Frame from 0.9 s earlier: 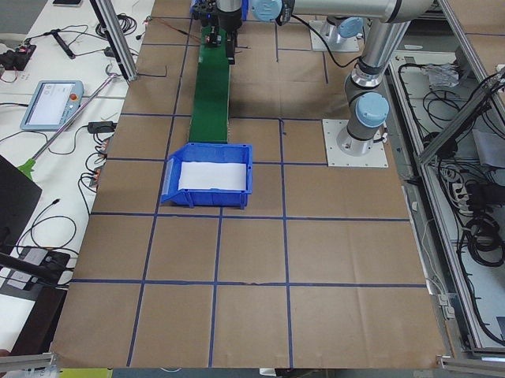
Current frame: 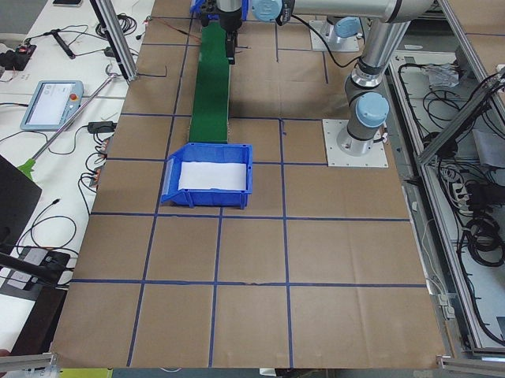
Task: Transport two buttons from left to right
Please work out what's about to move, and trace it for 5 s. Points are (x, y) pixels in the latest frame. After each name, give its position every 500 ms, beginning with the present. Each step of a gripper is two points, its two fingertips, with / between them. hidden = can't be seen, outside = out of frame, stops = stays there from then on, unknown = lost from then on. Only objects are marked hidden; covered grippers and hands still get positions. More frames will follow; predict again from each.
robot's right gripper: (213, 15)/(213, 9) outside outside outside (217, 0)/outside (216, 4)/outside (216, 4)/outside (215, 1)/outside outside outside outside

